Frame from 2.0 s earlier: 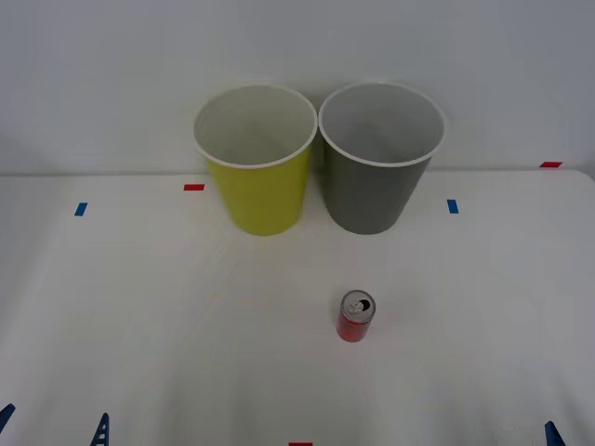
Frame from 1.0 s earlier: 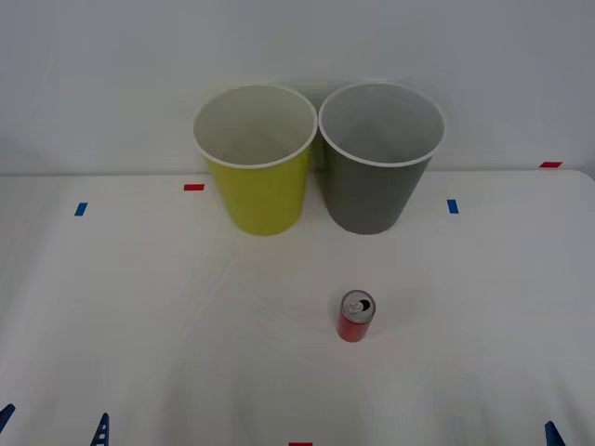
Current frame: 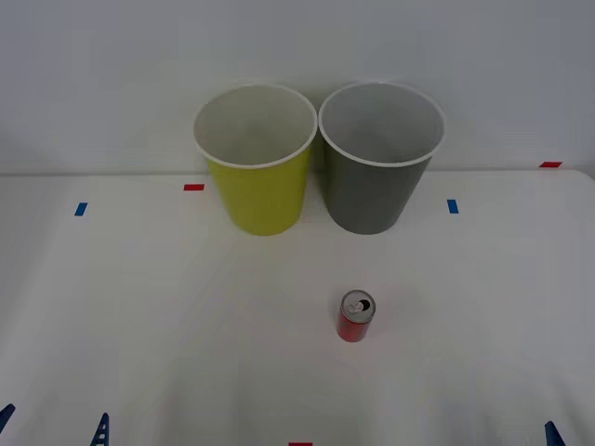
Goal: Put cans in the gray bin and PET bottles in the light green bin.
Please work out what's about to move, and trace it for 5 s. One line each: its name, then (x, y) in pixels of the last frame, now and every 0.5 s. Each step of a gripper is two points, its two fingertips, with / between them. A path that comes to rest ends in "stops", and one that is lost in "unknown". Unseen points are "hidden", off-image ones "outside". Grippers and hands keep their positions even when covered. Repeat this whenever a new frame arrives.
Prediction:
robot's right gripper: (550, 428)/outside (550, 428)/outside (545, 431)/outside (511, 442)/(589, 429) (431, 416)/(493, 385) (375, 385)/(429, 351) (350, 354)/(403, 324) (333, 333)/(387, 306) (318, 317)/(371, 292) (325, 309)/(360, 293) (343, 300)/(347, 298)

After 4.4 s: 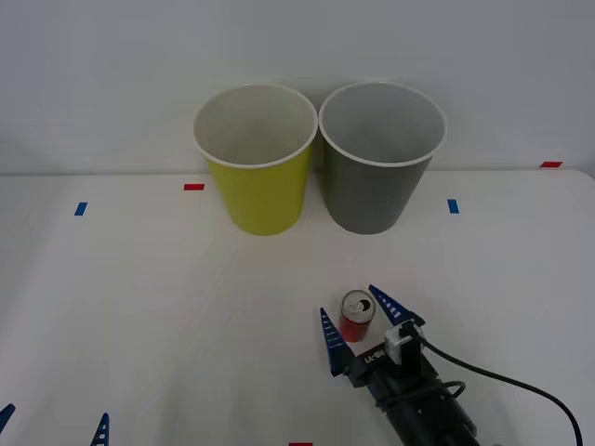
red soda can: (356, 316) (360, 314) (376, 303) (410, 279) (432, 244) (441, 207) (442, 163) (430, 125) (419, 88) (410, 60) (409, 50)
robot's right gripper: (321, 312)/(364, 291) (341, 301)/(346, 298) (356, 289)/(360, 288) (395, 259)/(400, 258) (416, 221)/(421, 220) (427, 184)/(431, 184) (428, 136)/(432, 136) (434, 91)/(438, 91) (412, 48)/(416, 47) (392, 36)/(395, 35) (394, 26)/(397, 25)

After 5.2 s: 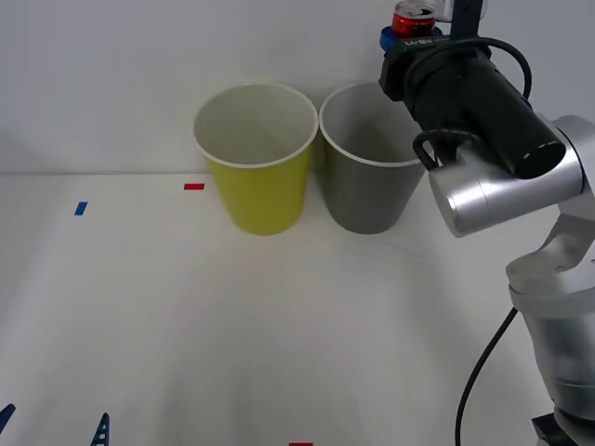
red soda can: (408, 46) (408, 49) (398, 90) hidden hidden hidden hidden hidden hidden hidden hidden
robot's right gripper: (396, 26)/(399, 25) (396, 29)/(399, 28) (382, 29)/(419, 25) (365, 26)/(437, 19) (369, 23)/(441, 17) (397, 38)/(477, 32) (428, 117)/(509, 114) (435, 146)/(511, 141) (449, 217)/(522, 201) (488, 307)/(556, 292) (514, 377)/(584, 369)

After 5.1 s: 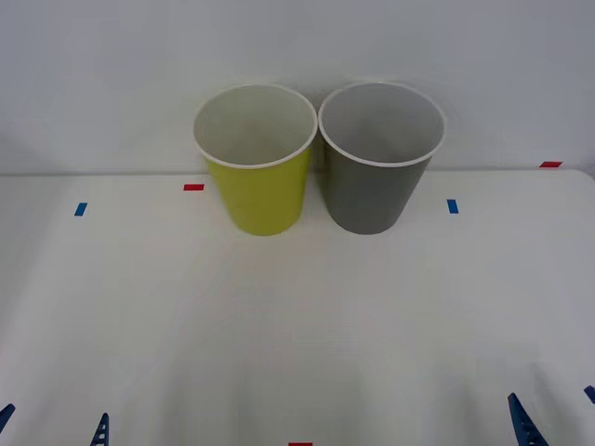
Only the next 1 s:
robot's right gripper: (513, 396)/(583, 389) (504, 423)/(572, 416) (505, 422)/(573, 415)

